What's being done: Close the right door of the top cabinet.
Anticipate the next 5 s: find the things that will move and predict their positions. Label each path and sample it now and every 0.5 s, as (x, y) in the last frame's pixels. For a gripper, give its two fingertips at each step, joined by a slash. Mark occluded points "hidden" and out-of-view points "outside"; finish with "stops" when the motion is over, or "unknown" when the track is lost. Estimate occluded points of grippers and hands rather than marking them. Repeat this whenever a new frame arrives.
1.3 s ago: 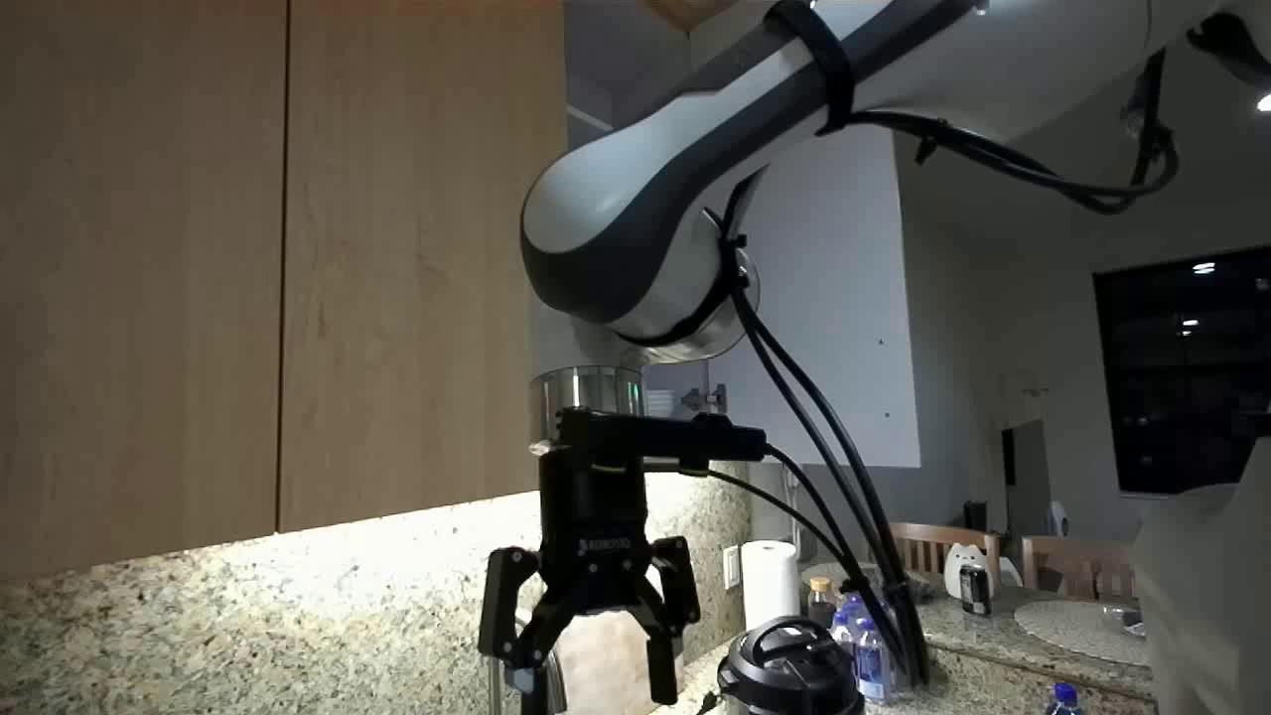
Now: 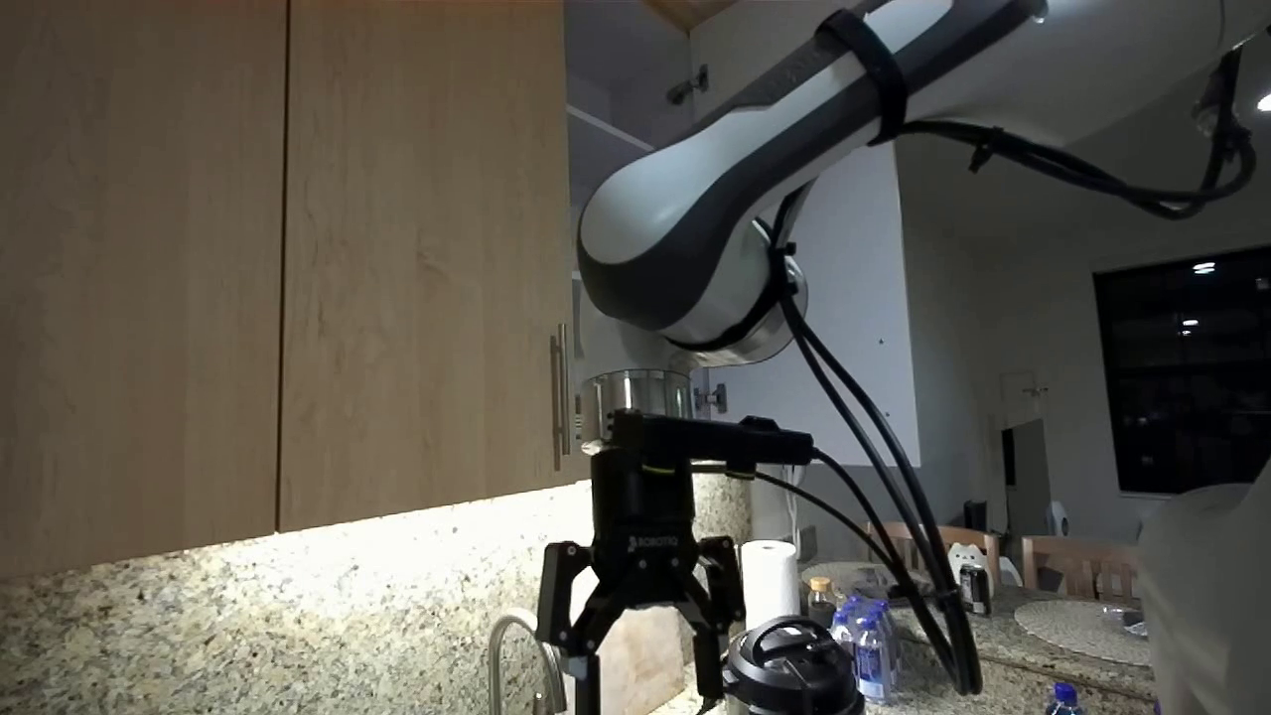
gripper: (707, 696)/outside (762, 695)/(646, 709) (754, 630)/(633, 629) (770, 590)/(652, 584) (763, 531)/(654, 518) (735, 473)/(633, 456) (731, 486)/(629, 473) (730, 491)/(627, 478) (730, 491)/(627, 478) (732, 490)/(630, 477) (768, 437)/(680, 421)

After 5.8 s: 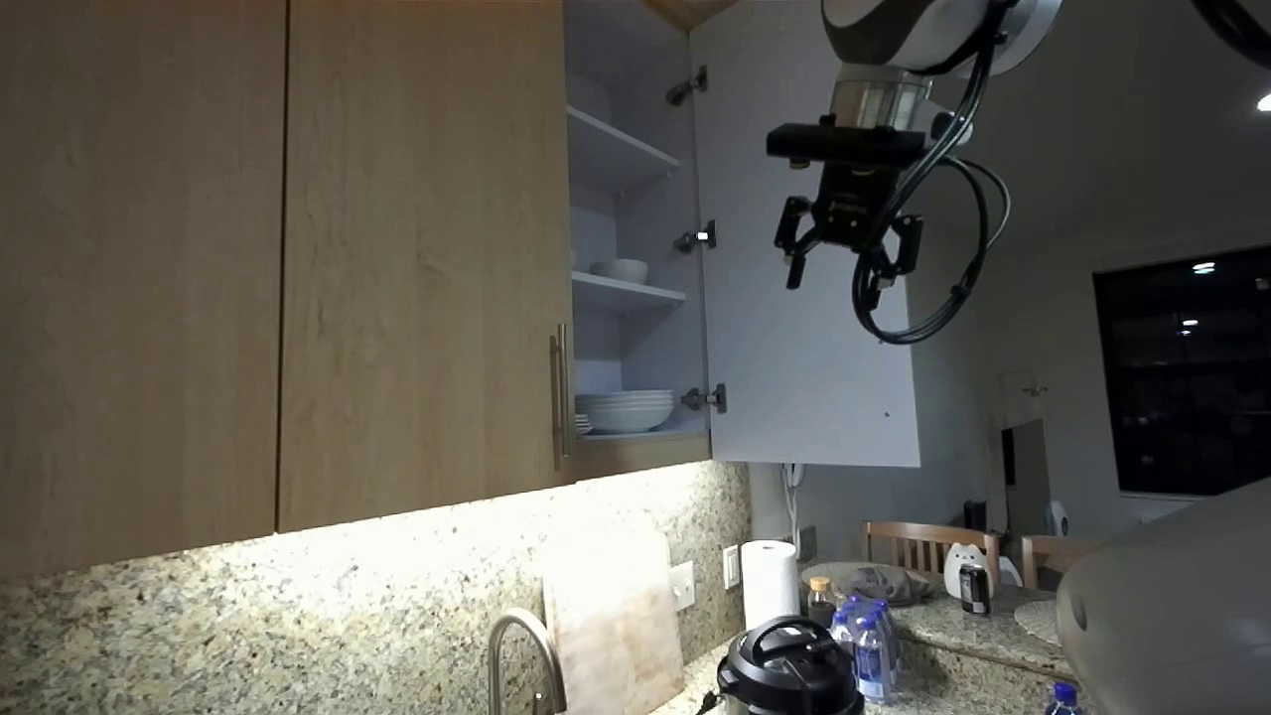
gripper: (867, 308)/(798, 289) (894, 252)/(836, 227) (925, 243)/(876, 216) (960, 264)/(913, 237) (961, 287)/(922, 258) (917, 296)/(885, 261) (903, 288)/(874, 249) (903, 290)/(873, 244) (922, 303)/(892, 253) (953, 307)/(926, 254) (964, 315)/(938, 263)

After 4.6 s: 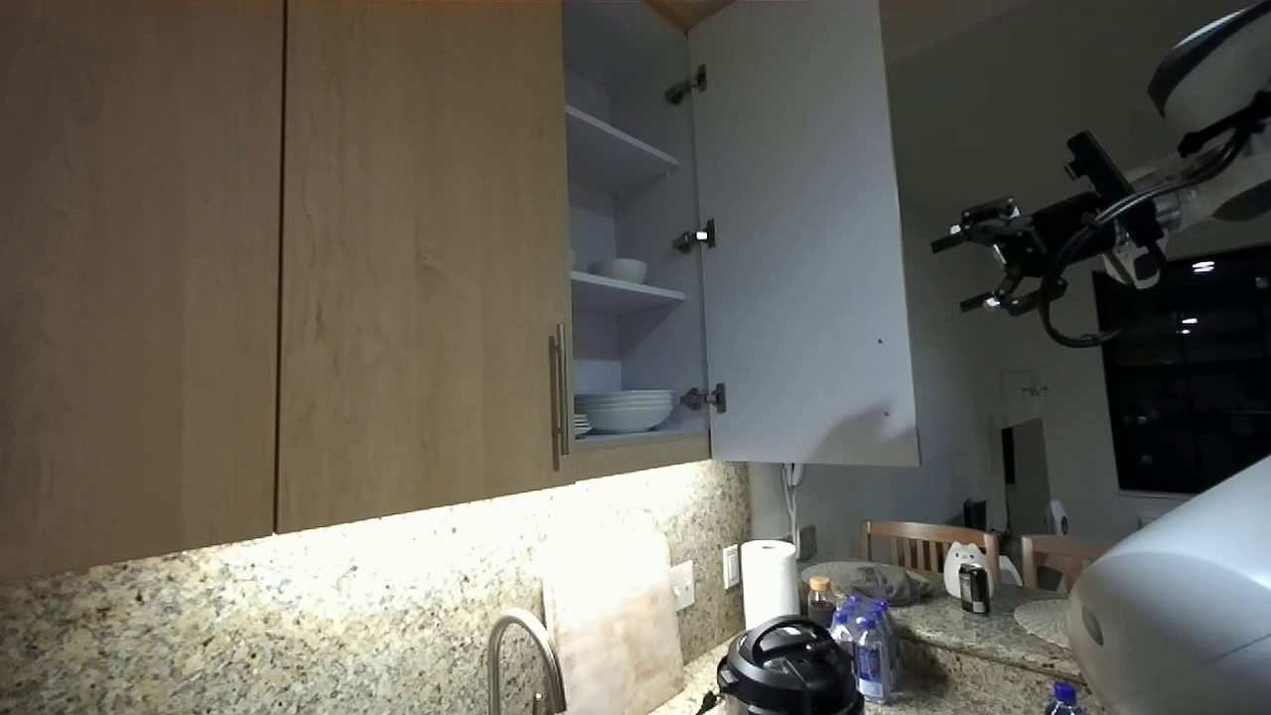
gripper: (958, 309)/(931, 255) (965, 317)/(939, 266) (967, 322)/(942, 275) (978, 313)/(952, 269) (992, 307)/(964, 265) (975, 303)/(941, 264) (996, 316)/(952, 281) (1014, 334)/(964, 302) (1015, 334)/(965, 302) (1009, 337)/(964, 303) (999, 335)/(962, 302)

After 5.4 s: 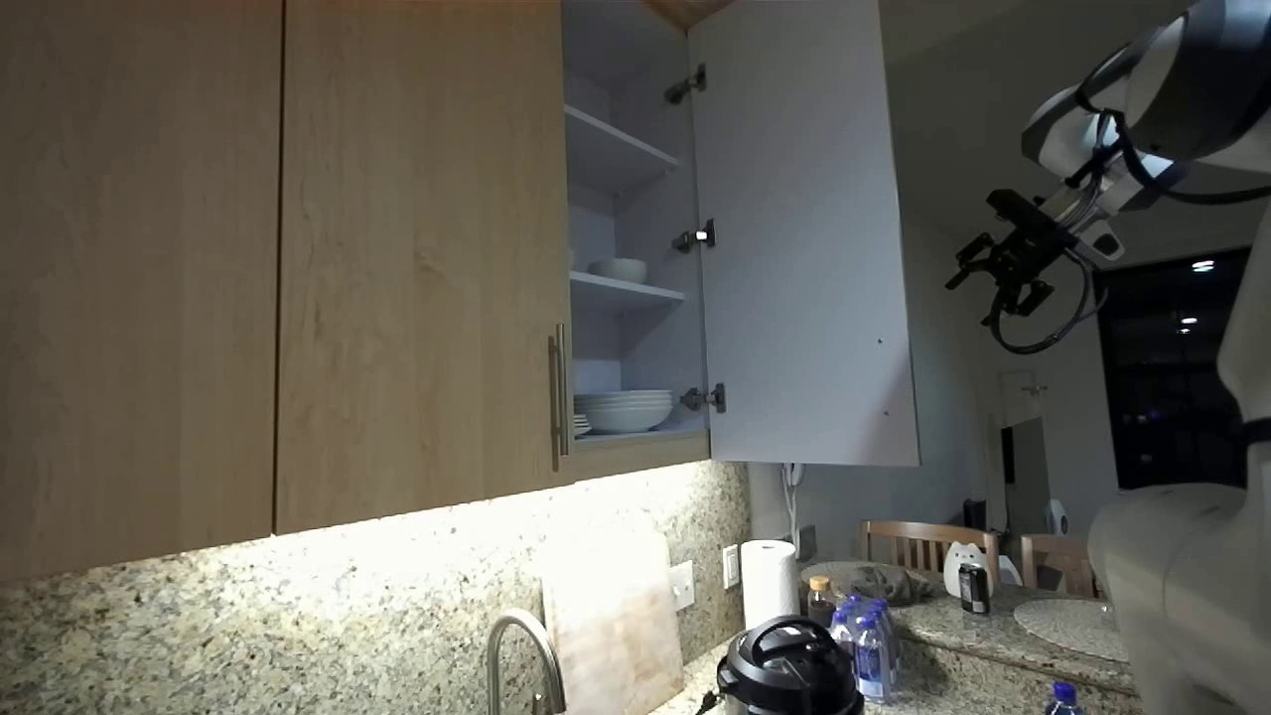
wooden cabinet door: (798, 219) (798, 219) (798, 219) (798, 219) (793, 218) (784, 216) (777, 214) (770, 212) stops
gripper: (983, 324)/(950, 291) (972, 308)/(940, 275) (964, 292)/(935, 259) (933, 274)/(909, 236) (915, 285)/(886, 246) (908, 287)/(876, 247) (904, 277)/(864, 238) (893, 259)/(847, 225) (882, 252)/(830, 223) (887, 260)/(831, 235) (914, 259)/(856, 233)

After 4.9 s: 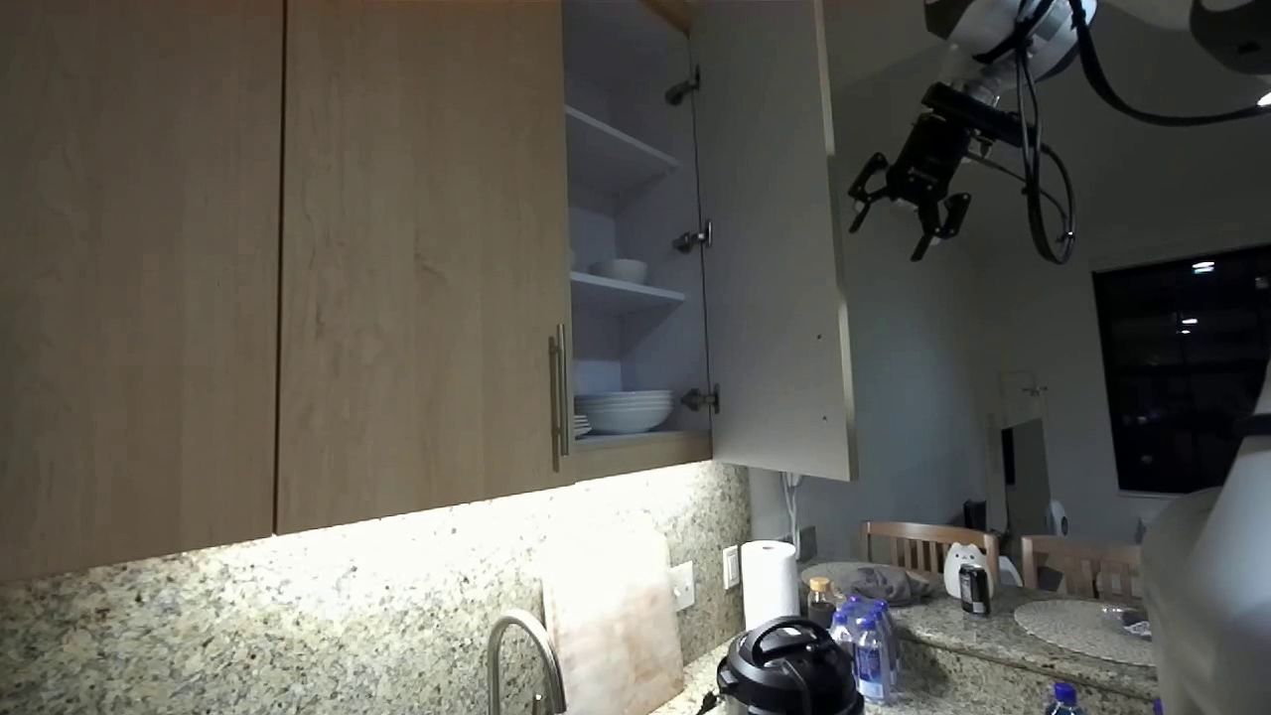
wooden cabinet door: (767, 212) (767, 212) (767, 212) (766, 212) (764, 212) (756, 212) (736, 211) (715, 210) (684, 211) (673, 213) (664, 215)
gripper: (913, 260)/(856, 234) (912, 260)/(854, 234) (912, 259)/(855, 232) (909, 267)/(857, 236) (877, 285)/(836, 247) (858, 287)/(820, 247) (817, 282)/(778, 241) (775, 278)/(735, 237) (725, 285)/(682, 245) (697, 295)/(650, 261) (697, 294)/(649, 263)

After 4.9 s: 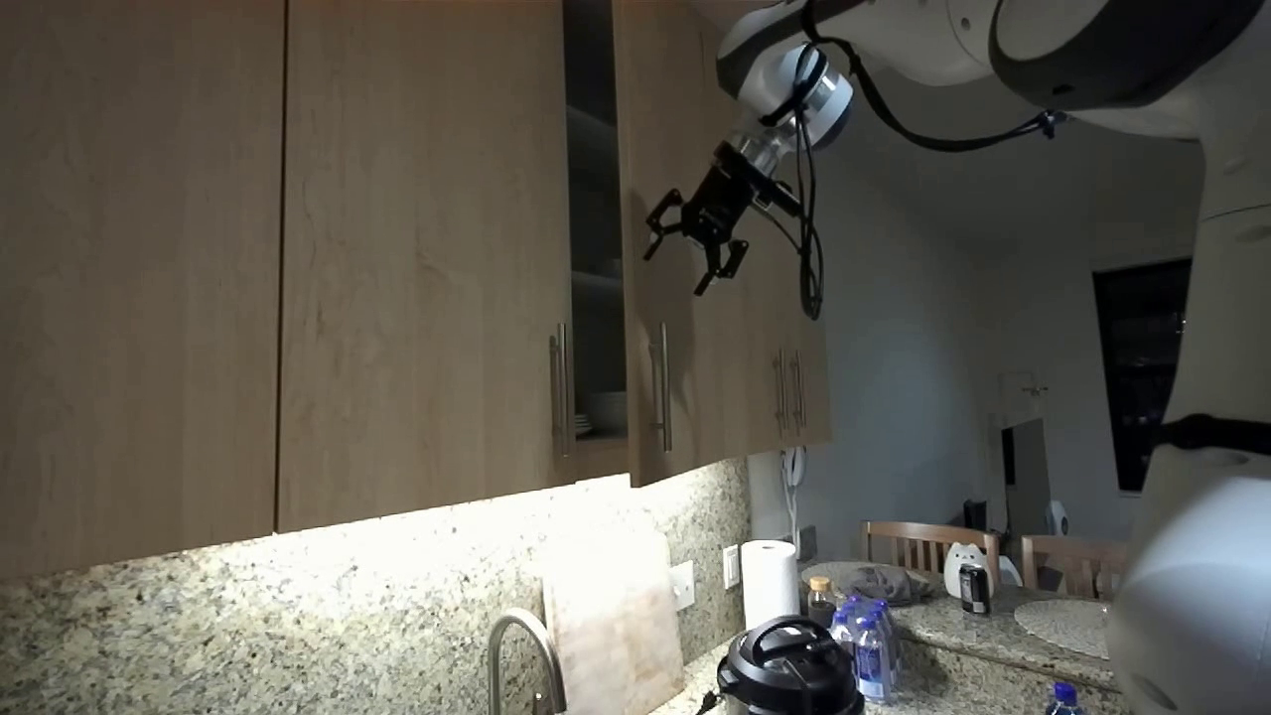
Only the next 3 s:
wooden cabinet door: (665, 214) (656, 216) (650, 218) (644, 219) stops
gripper: (695, 295)/(648, 264) (719, 285)/(670, 258) (754, 284)/(700, 260) (784, 301)/(724, 284) (777, 349)/(716, 338) (774, 392)/(711, 387) (775, 403)/(711, 400)

